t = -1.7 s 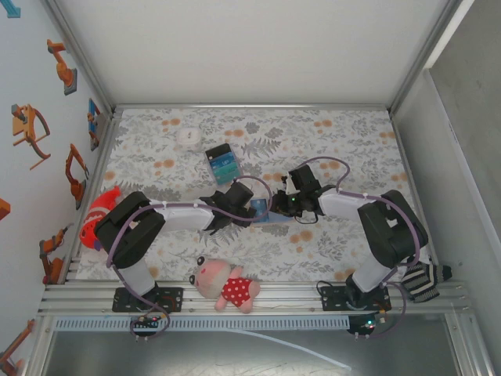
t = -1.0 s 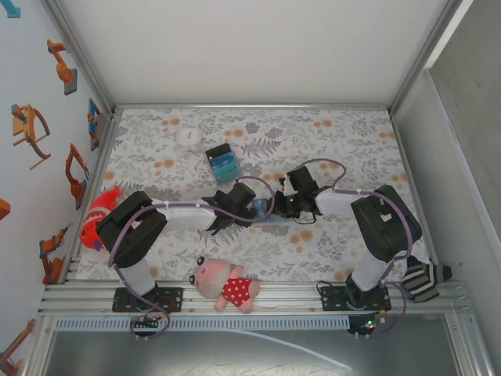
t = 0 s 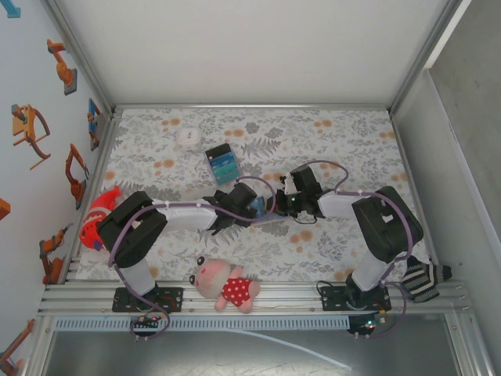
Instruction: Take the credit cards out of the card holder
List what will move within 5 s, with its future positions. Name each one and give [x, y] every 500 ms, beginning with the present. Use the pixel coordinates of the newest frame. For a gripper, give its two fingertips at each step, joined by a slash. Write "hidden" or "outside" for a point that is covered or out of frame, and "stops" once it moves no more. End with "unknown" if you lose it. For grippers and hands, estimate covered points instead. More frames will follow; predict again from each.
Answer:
blue credit card: [257, 208] [256, 208] [256, 208] [259, 208] [264, 209] [264, 209] [266, 208] [268, 204] [269, 205] [275, 200] [280, 191]
robot's left gripper: [226, 198]/[248, 212] [225, 198]/[247, 212] [225, 198]/[247, 212] [225, 198]/[247, 212] [226, 196]/[248, 210] [235, 188]/[256, 204] [235, 191]/[256, 207] [235, 191]/[256, 207] [236, 191]/[256, 207] [235, 191]/[255, 207] [223, 173]/[249, 187]
robot's right gripper: [265, 208]/[265, 208] [262, 207]/[263, 207] [264, 207]/[264, 207] [268, 208]/[268, 208] [272, 210]/[272, 210] [272, 210]/[272, 210] [276, 207]/[276, 207] [271, 200]/[274, 202] [269, 202]/[270, 203] [278, 199]/[278, 199] [285, 189]/[285, 189]

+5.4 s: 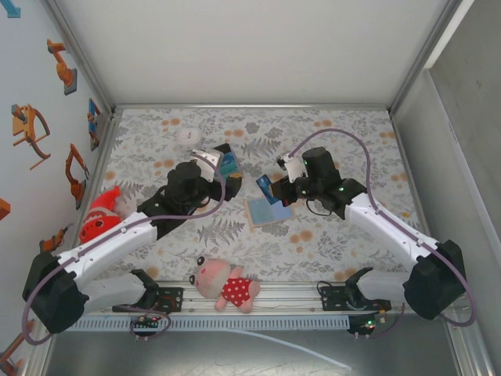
blue credit card: [268, 190] [262, 200] [259, 203] [257, 200] [248, 193] [239, 184] [248, 186] [250, 188] [255, 195] [256, 197] [252, 191]
robot's left gripper: [212, 163]/[238, 176] [242, 176]/[252, 195] [251, 195]/[253, 203] [254, 202]/[254, 202] [241, 196]/[241, 196] [234, 186]/[234, 186] [241, 189]/[241, 189] [237, 183]/[245, 199] [236, 176]/[247, 194] [251, 189]/[253, 197] [254, 200]/[254, 200]
robot's right gripper: [270, 188]/[270, 188] [261, 198]/[261, 198] [259, 202]/[259, 202] [260, 204]/[264, 197] [265, 194]/[277, 179] [261, 192]/[270, 180] [256, 190]/[257, 184] [259, 190]/[259, 190] [262, 197]/[262, 197] stops

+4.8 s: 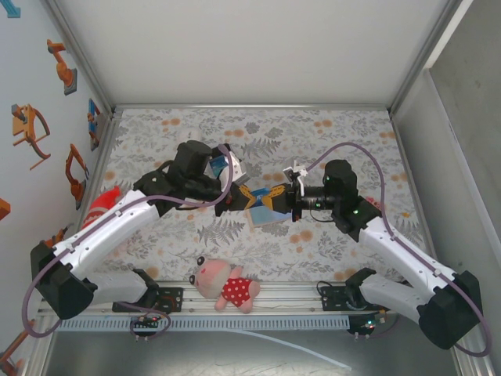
blue credit card: [257, 197] [244, 183] [231, 168] [223, 159] stops
robot's left gripper: [254, 201]/[254, 201] [248, 191]/[248, 191] [225, 166]/[225, 166] [220, 162]/[220, 162] [218, 157]/[218, 157] [220, 164]/[220, 164] [221, 162]/[221, 162] [221, 160]/[222, 164] [216, 151]/[220, 159] [194, 149]/[213, 168] [180, 169]/[203, 182]
robot's right gripper: [262, 199]/[262, 199] [264, 197]/[270, 186] [274, 185]/[291, 174] [279, 179]/[305, 170] [281, 177]/[307, 170] [281, 177]/[307, 170] [280, 178]/[305, 171] [278, 180]/[303, 172] [278, 181]/[299, 174] [274, 191]/[288, 186] [268, 205]/[280, 201]

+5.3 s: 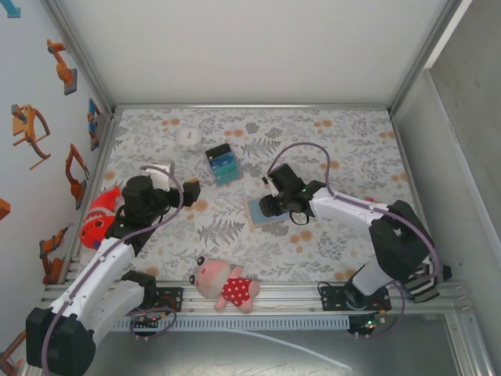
robot's left gripper: [169, 175]/[195, 181] [155, 172]/[182, 168] [157, 173]/[183, 167] [157, 172]/[183, 165] [156, 171]/[182, 164] [156, 169]/[182, 162] [156, 167]/[181, 159] [161, 165]/[187, 159] [170, 161]/[197, 158] [198, 179]/[224, 182] [222, 192]/[246, 199]
robot's right gripper: [264, 207]/[275, 203] [260, 209]/[269, 206] [255, 211]/[264, 207] [250, 217]/[263, 211] [250, 216]/[262, 211] [251, 212]/[258, 209] [255, 210]/[261, 208] [261, 208]/[269, 206] [274, 208]/[284, 206] [287, 200]/[296, 200] [291, 191]/[299, 192]

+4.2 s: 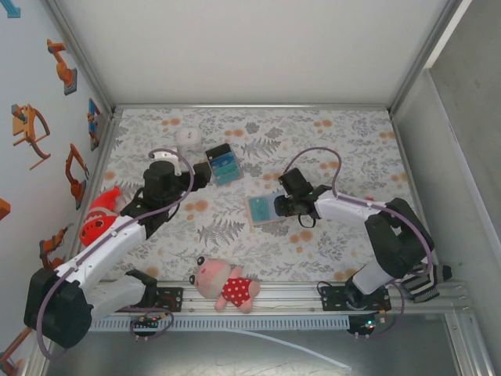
robot's left gripper: [178, 166]/[205, 165] [213, 188]/[238, 194] [225, 194]/[249, 201] [226, 199]/[249, 208] stops
robot's right gripper: [279, 206]/[289, 205] [290, 195]/[298, 195] [286, 194]/[293, 194] [272, 200]/[277, 201] [268, 204]/[272, 205] [267, 208]/[270, 209] [265, 210]/[268, 211] [265, 209]/[266, 209] [266, 208]/[266, 209] stops

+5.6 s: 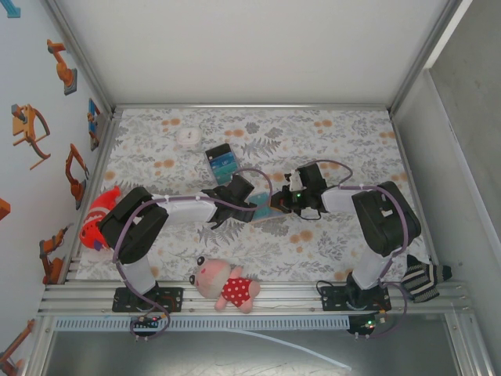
teal credit card: [261, 206] [261, 206] [262, 206] [264, 205] [265, 205] [265, 204] [266, 203] [268, 203] [273, 202] [277, 195] [275, 188]
robot's left gripper: [226, 198]/[249, 209] [227, 197]/[250, 208] [234, 191]/[257, 201] [232, 195]/[255, 206] [232, 194]/[254, 206] [233, 194]/[255, 206] [233, 194]/[256, 205] [234, 193]/[256, 205] [234, 193]/[256, 205] [232, 186]/[256, 198] [211, 168]/[238, 176]
robot's right gripper: [268, 205]/[268, 205] [269, 205]/[269, 205] [269, 205]/[269, 205] [270, 205]/[270, 205] [272, 203]/[272, 203] [271, 203]/[273, 205] [269, 200]/[272, 202] [272, 202]/[272, 202] [278, 202]/[278, 202] [282, 196]/[282, 196] [282, 189]/[282, 189]

